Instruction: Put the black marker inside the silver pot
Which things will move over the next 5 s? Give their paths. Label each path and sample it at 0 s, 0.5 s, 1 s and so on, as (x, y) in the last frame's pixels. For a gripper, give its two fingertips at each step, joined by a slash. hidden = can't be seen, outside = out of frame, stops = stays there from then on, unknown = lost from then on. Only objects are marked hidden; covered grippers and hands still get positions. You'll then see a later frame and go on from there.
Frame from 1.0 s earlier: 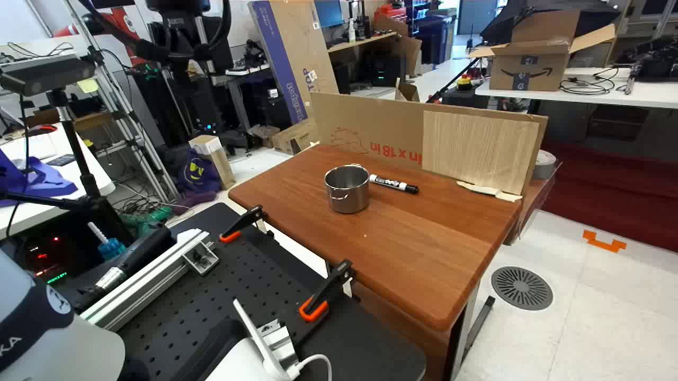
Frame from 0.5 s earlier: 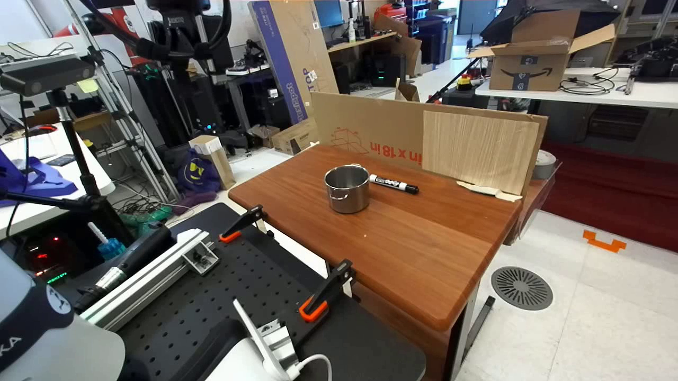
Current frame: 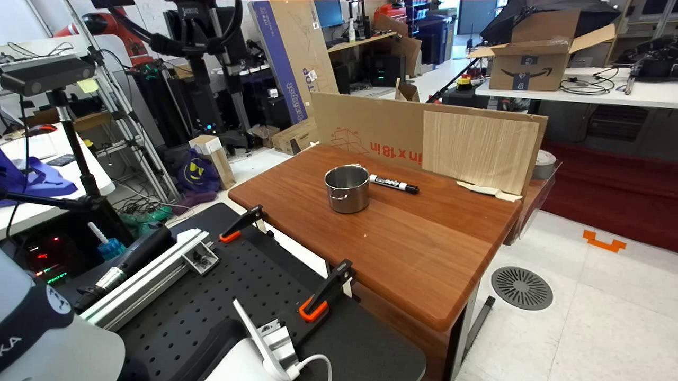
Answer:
black marker with white label: (394, 184) (394, 184) (394, 184) (394, 184) (394, 184) (394, 184) (394, 184) (394, 184) (394, 184) (395, 183) (399, 168)
gripper: (235, 92)/(205, 86) (306, 68)/(284, 51) (377, 85)/(365, 61) (405, 131)/(405, 103) (418, 162)/(425, 136) (409, 174)/(421, 150) (398, 186)/(412, 164) (402, 194)/(417, 172) (409, 202)/(421, 185) (415, 194)/(419, 189) (420, 179)/(423, 174)

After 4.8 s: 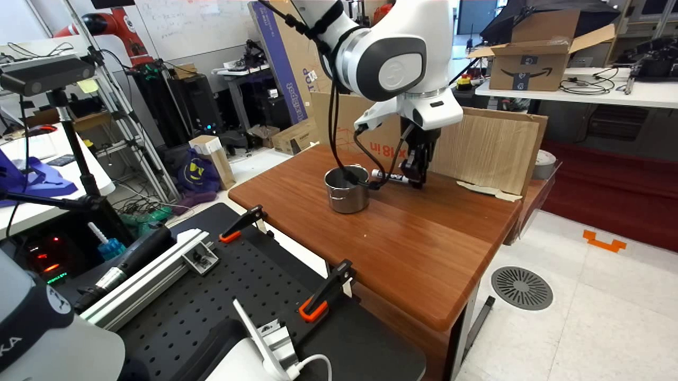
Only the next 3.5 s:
black marker with white label: (397, 179) (402, 152) (399, 155) (391, 160) (376, 166) (365, 172) (356, 179) (354, 182)
gripper: (418, 188)/(421, 183) (425, 159)/(427, 154) (430, 148)/(431, 143) (415, 158)/(414, 154) (402, 158)/(401, 155) (389, 164)/(387, 161) (386, 169)/(382, 160) (382, 152)/(374, 136)

